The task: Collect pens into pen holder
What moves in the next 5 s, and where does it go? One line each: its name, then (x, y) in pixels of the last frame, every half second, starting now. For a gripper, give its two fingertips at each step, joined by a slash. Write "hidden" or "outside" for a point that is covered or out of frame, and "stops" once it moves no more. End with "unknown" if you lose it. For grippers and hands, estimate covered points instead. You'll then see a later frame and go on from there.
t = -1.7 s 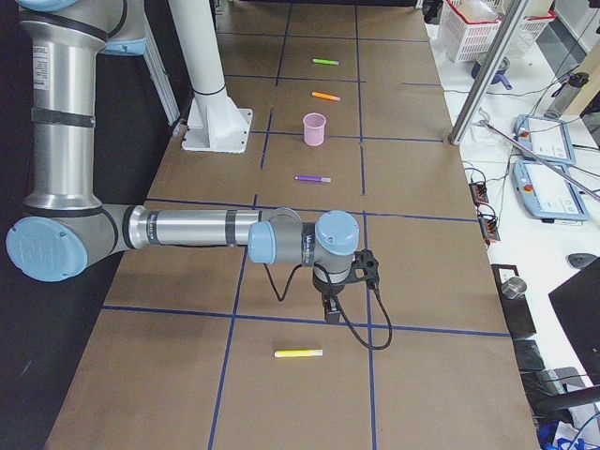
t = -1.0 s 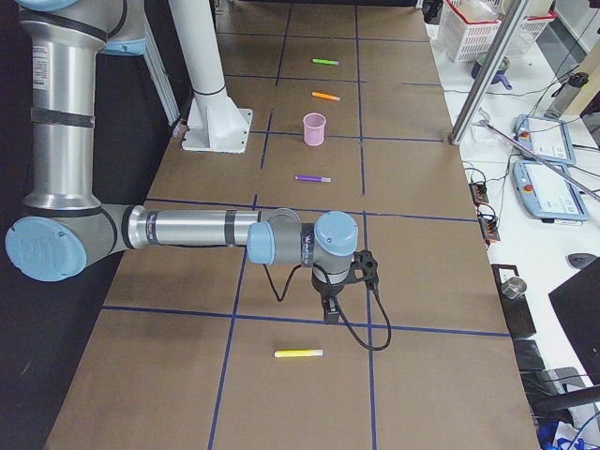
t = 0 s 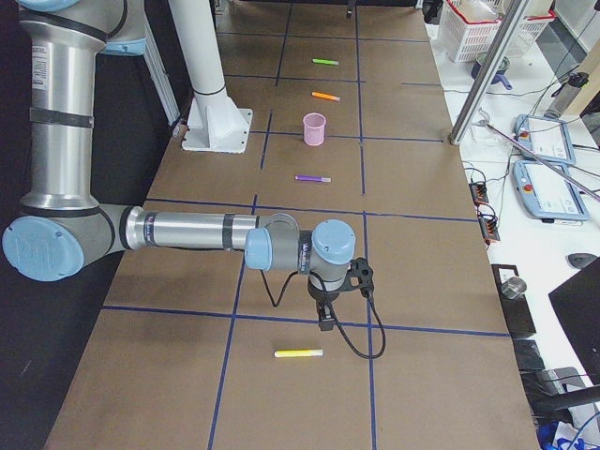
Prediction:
robot's left gripper: (349, 12)/(347, 20) (349, 33)/(347, 40) (347, 40)/(344, 48) (346, 42)/(343, 50) (345, 44)/(341, 51) (340, 49)/(336, 58) (338, 56)/(333, 64) (338, 60)/(334, 68) (335, 58)/(331, 66) stops
robot's right gripper: (318, 292)/(323, 324) (305, 312)/(308, 345) (295, 345)/(297, 379) (297, 341)/(298, 374) (298, 337)/(300, 368) stops

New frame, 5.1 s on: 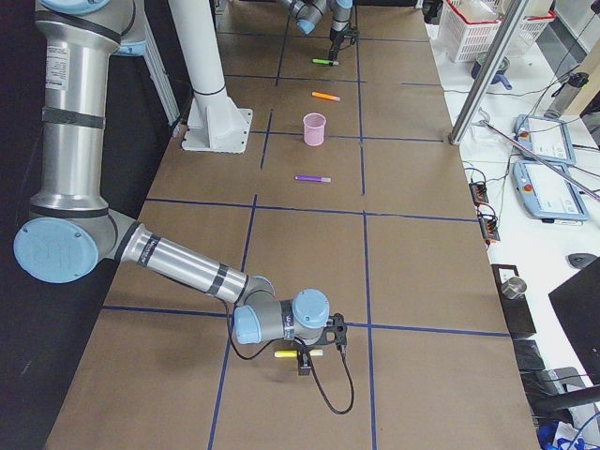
green pen: (325, 62) (325, 62) (332, 60) (339, 57) (345, 62) (351, 67) (353, 75) (337, 93) hidden hidden hidden
robot's left gripper: (333, 62)/(329, 69) (331, 66)/(330, 67) (332, 65)/(331, 67) (343, 62)/(342, 63) (359, 62)/(358, 64) (365, 63)/(364, 64) (361, 80)/(360, 80) (347, 91)/(345, 91) (332, 104)/(330, 104) (329, 112)/(327, 112) (325, 116)/(323, 116)

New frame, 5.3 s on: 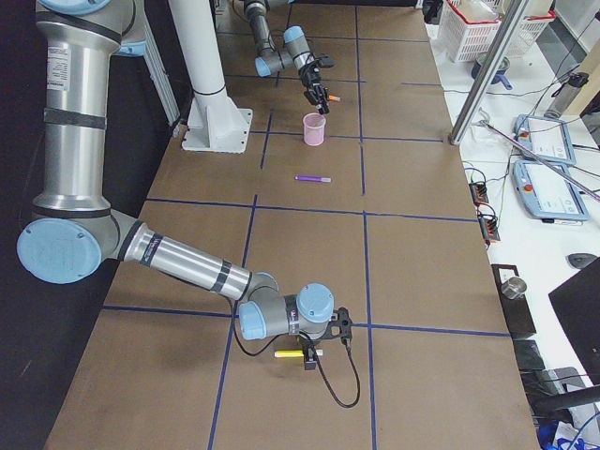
yellow pen: (298, 353) (298, 353) (298, 353) (298, 351) (302, 345) (312, 330) (334, 291) (350, 239) (356, 179) (344, 136) (338, 110)
robot's left gripper: (326, 115)/(322, 116) (329, 110)/(318, 112) (335, 94)/(324, 98) (345, 79)/(336, 84) (352, 62)/(347, 66) (347, 59)/(344, 63) (341, 63)/(337, 69) (338, 75)/(333, 83) (342, 86)/(337, 94) (339, 90)/(334, 99) (337, 93)/(331, 103)
robot's right gripper: (305, 330)/(307, 361) (305, 330)/(307, 361) (305, 333)/(306, 359) (304, 341)/(305, 354) (304, 345)/(304, 351) (317, 329)/(318, 335) (342, 286)/(344, 292) (362, 225)/(364, 229) (364, 162)/(365, 167) (353, 124)/(354, 128) (336, 92)/(337, 96)

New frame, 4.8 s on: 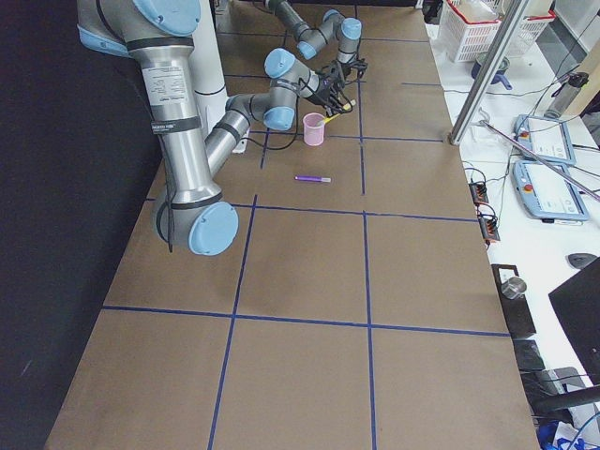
yellow pen: (337, 113) (338, 107) (339, 101) (340, 94) (334, 105) (326, 109) hidden hidden hidden hidden hidden
robot's right gripper: (343, 108)/(344, 112) (330, 83)/(331, 87) (330, 89)/(331, 92) (343, 90)/(344, 93) (338, 101)/(339, 104) (326, 105)/(327, 107) (324, 109)/(325, 112) (327, 106)/(328, 114) (329, 100)/(331, 116) (336, 110)/(340, 126) (343, 123)/(348, 139)

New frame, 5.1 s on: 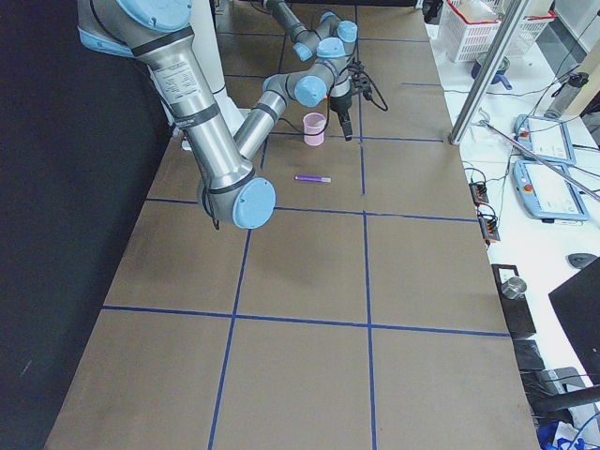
orange pen: hidden hidden hidden hidden (362, 61) (363, 65) (357, 70) (342, 81) (327, 95) (327, 99) (326, 104)
robot's left gripper: (333, 98)/(330, 103) (333, 100)/(331, 101) (344, 86)/(343, 88) (358, 69)/(357, 71) (370, 60)/(370, 61) (374, 61)/(374, 62) (369, 64)/(369, 65) (344, 80)/(344, 81) (333, 91)/(332, 91) (332, 97)/(332, 98) (332, 100)/(332, 101)
robot's right gripper: (344, 124)/(350, 141) (349, 133)/(354, 150) (346, 157)/(352, 174) (333, 161)/(337, 178) (326, 164)/(329, 180) stops

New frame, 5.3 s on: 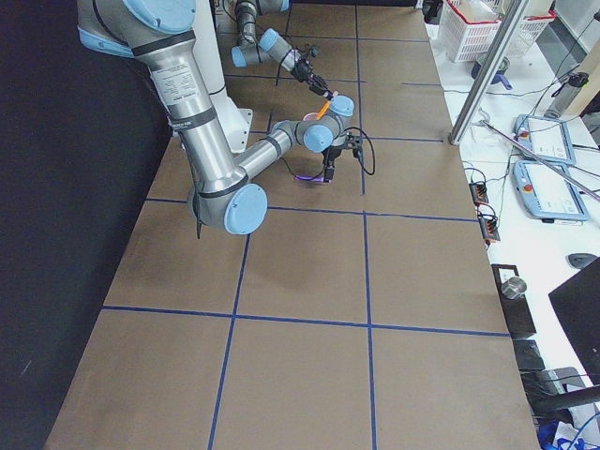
orange pen: (326, 106) (322, 114) (320, 119) (320, 119) (320, 119) (320, 119) (320, 119) hidden hidden hidden (320, 119)
purple pen: (312, 178) (312, 178) (312, 178) (312, 178) (312, 178) (312, 178) (312, 177) (321, 172) (331, 163) (346, 138) (360, 112)
robot's left gripper: (332, 100)/(332, 101) (331, 95)/(328, 100) (331, 92)/(327, 97) (344, 78)/(339, 85) (360, 50)/(358, 56) (374, 11)/(373, 15) outside outside outside outside/(344, 3) outside/(339, 4)
robot's right gripper: (325, 165)/(325, 181) (324, 165)/(325, 181) (324, 165)/(325, 181) (324, 166)/(325, 183) (323, 168)/(324, 184) (322, 173)/(322, 183) (322, 176)/(322, 180) (328, 173)/(328, 176) (340, 163)/(340, 167) (354, 145)/(354, 148) (371, 111)/(372, 114)

